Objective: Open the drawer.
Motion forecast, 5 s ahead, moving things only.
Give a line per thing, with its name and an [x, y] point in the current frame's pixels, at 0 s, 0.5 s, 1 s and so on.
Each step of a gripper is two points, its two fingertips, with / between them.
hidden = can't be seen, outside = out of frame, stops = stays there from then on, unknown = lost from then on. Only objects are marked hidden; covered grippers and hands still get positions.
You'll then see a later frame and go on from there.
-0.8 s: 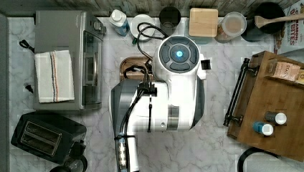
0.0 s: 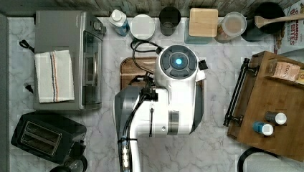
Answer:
gripper: [178, 91]/[155, 80] [199, 88]/[176, 81] [227, 91]/[205, 83] [246, 88]/[224, 80] [250, 81]/[228, 75] [248, 86]/[227, 81] [246, 90]/[226, 84] [248, 87]/[228, 81] [248, 84]/[229, 76] [240, 90]/[222, 83] [239, 91]/[222, 82]

